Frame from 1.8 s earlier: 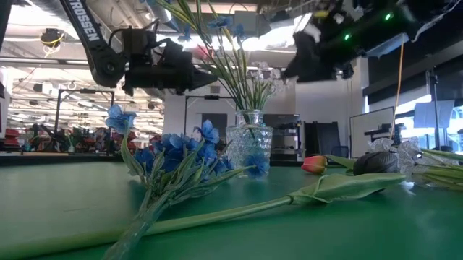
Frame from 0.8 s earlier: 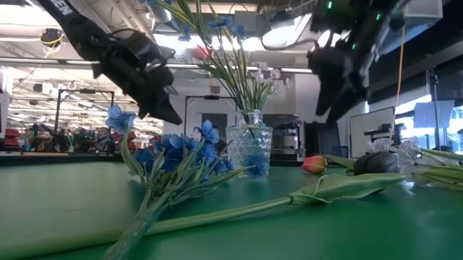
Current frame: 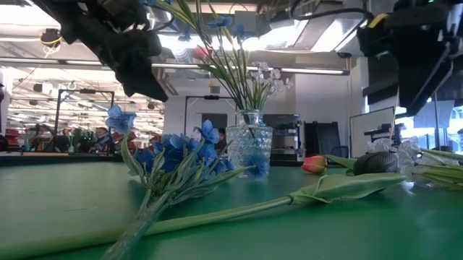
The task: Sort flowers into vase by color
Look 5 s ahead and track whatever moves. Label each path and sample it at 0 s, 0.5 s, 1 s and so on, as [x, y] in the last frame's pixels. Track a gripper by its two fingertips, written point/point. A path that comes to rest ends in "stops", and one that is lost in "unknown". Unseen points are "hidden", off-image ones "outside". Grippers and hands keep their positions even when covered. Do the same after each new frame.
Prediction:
blue flower bunch: [177, 177] [177, 177] [177, 177] [177, 177] [177, 177] [177, 177] [177, 177] [176, 175] [172, 143] [170, 49] hidden
robot's left gripper: [166, 98]/[166, 98] [167, 98]/[167, 98] [166, 99]/[166, 99] [152, 105]/[152, 105] [123, 86]/[123, 86] [111, 57]/[111, 57] [102, 50]/[102, 49] [104, 52]/[104, 52] stops
robot's right gripper: [404, 106]/[412, 114] [379, 140]/[386, 136] [349, 155]/[354, 153] [356, 127]/[357, 135] [305, 48]/[311, 77] [266, 22]/[286, 78] [209, 118]/[244, 158] [199, 157]/[232, 185] [200, 156]/[202, 157] outside outside

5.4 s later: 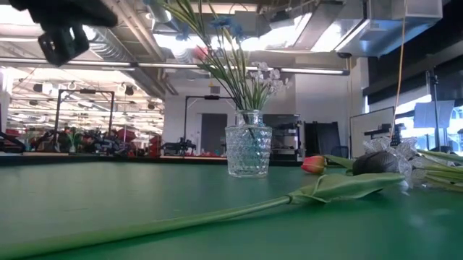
blue flower bunch: hidden [266, 11] [264, 14] [261, 21] [258, 30] [254, 42] [250, 54] [244, 63] [239, 66] stops
robot's left gripper: [112, 22]/[112, 22] [110, 11]/[110, 11] [108, 11]/[108, 11] [110, 12]/[110, 12] [111, 12]/[111, 12] [112, 13]/[112, 13] [111, 13]/[111, 13] [108, 11]/[108, 11] outside outside outside
robot's right gripper: outside outside outside outside [276, 0]/[276, 0] [267, 9]/[267, 9] [260, 32]/[262, 33] [290, 9]/[301, 16] outside outside outside

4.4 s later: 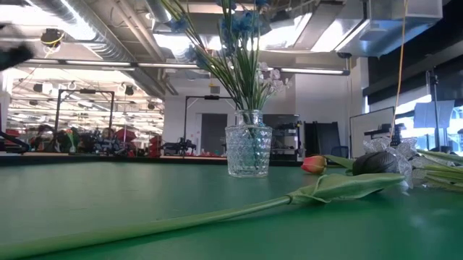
dark flower with green stem: hidden hidden hidden hidden hidden hidden hidden hidden [52, 103] [103, 75] [167, 40]
robot's left gripper: outside outside outside outside outside outside outside outside [16, 144]/[16, 144] outside outside

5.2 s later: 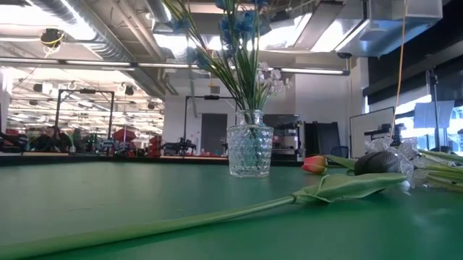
blue flower bunch: [239, 66] [239, 67] [236, 69] [240, 69] [241, 62] [234, 63] [229, 64] [233, 67] [237, 70] stops
dark flower with green stem: [188, 30] [230, 25] [242, 25] [253, 29] [254, 29] [251, 30] [251, 31] [250, 35] [247, 40] [239, 50] [234, 52]
robot's left gripper: outside [222, 3]/[222, 3] outside outside outside outside outside outside [251, 3]/[254, 2] [236, 24]/[248, 23] outside

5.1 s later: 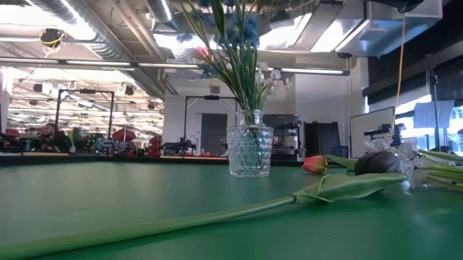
white flower bunch: [422, 166] [422, 166] [422, 166] [422, 166] [422, 166] [422, 166] [422, 166] [427, 164] [427, 146] [424, 91] [421, 36]
black tulip with long stem: [255, 204] [255, 204] [255, 204] [255, 204] [255, 204] [255, 204] [255, 204] [259, 205] [257, 208] [251, 207] [245, 206]
robot's left gripper: outside outside [136, 109]/[135, 89] [151, 118]/[155, 101] [156, 118]/[160, 103] [149, 118]/[152, 101] [151, 118]/[154, 102] [150, 118]/[152, 102] [150, 118]/[153, 101] [150, 118]/[152, 101] [151, 114]/[152, 105]
robot's right gripper: outside outside/[339, 4] [358, 110]/[359, 118] [369, 142]/[375, 140] [415, 125]/[414, 134] outside outside outside outside outside outside

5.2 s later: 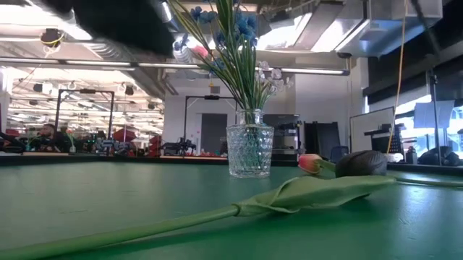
white flower bunch: [420, 14] [378, 14] [344, 14] [305, 7] [303, 13] [302, 18] [301, 20] [300, 21] [299, 23] [297, 25] [297, 26]
robot's left gripper: [170, 59]/[172, 50] outside outside [179, 39]/[182, 36] [177, 90]/[180, 87] [204, 116]/[210, 111] [231, 132]/[237, 127] [243, 131]/[248, 125] [248, 127]/[254, 123] [250, 124]/[256, 121] [252, 122]/[258, 120]
robot's right gripper: outside outside [332, 8]/[332, 8] outside [299, 21]/[299, 21] [301, 30]/[301, 30] [299, 34]/[299, 34] [299, 36]/[299, 36] [299, 40]/[299, 40] [298, 41]/[298, 41] [296, 45]/[296, 45]

